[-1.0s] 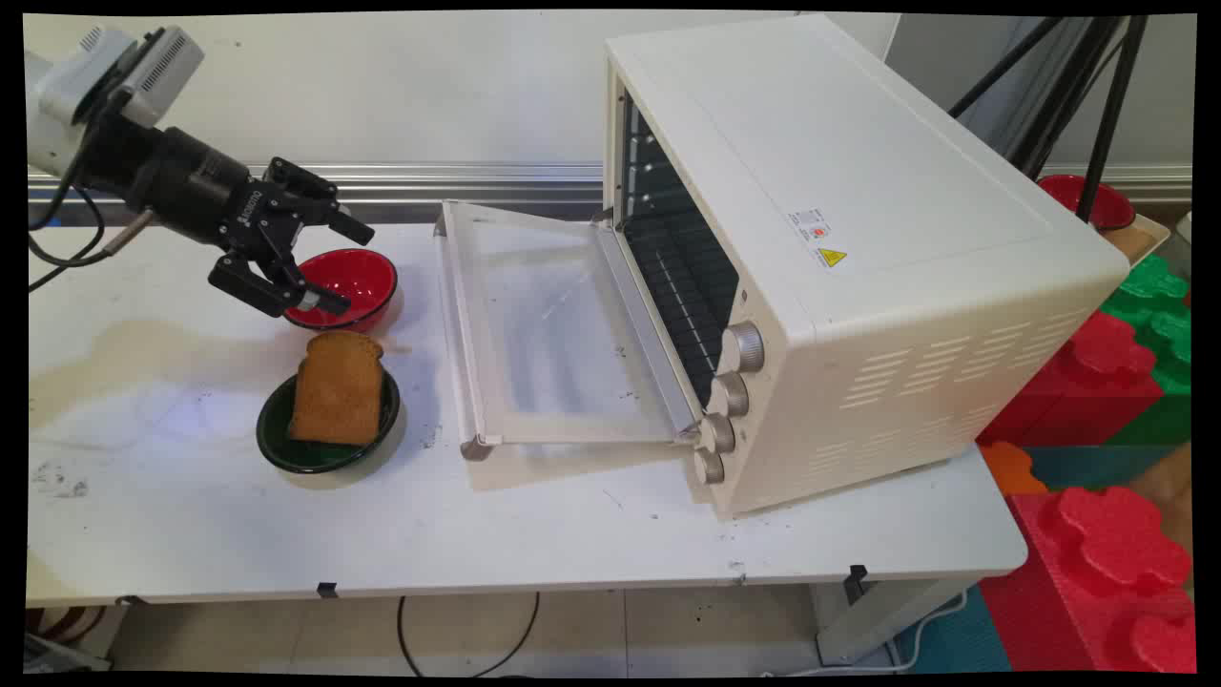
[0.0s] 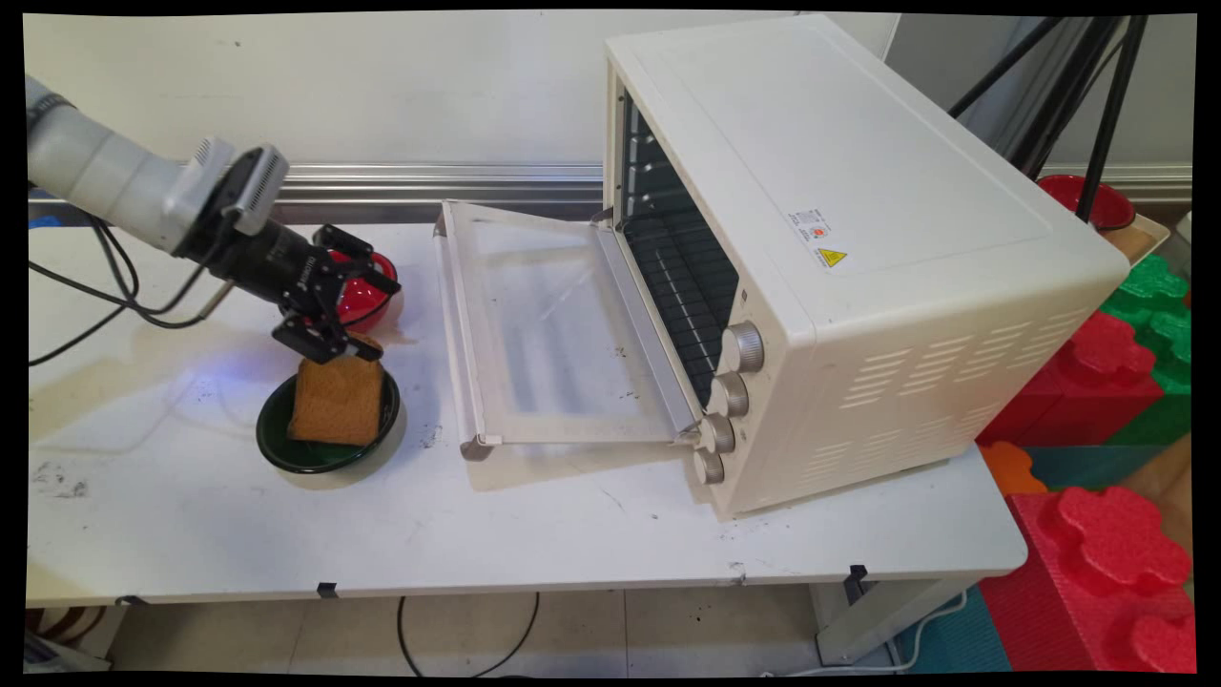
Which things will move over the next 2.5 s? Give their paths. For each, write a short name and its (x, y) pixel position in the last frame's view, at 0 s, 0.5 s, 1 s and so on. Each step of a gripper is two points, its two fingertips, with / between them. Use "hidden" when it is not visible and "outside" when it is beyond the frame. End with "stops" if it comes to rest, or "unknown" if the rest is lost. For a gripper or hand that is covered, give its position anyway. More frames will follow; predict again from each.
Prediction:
glass toaster oven door: (551, 326) (551, 326) (551, 326) (568, 307) (584, 287) (597, 271)
black robot gripper: (397, 288)/(378, 353) (419, 309)/(409, 347) (441, 330)/(441, 342) (475, 293)/(475, 303) (510, 255)/(509, 265) (538, 225)/(536, 235)

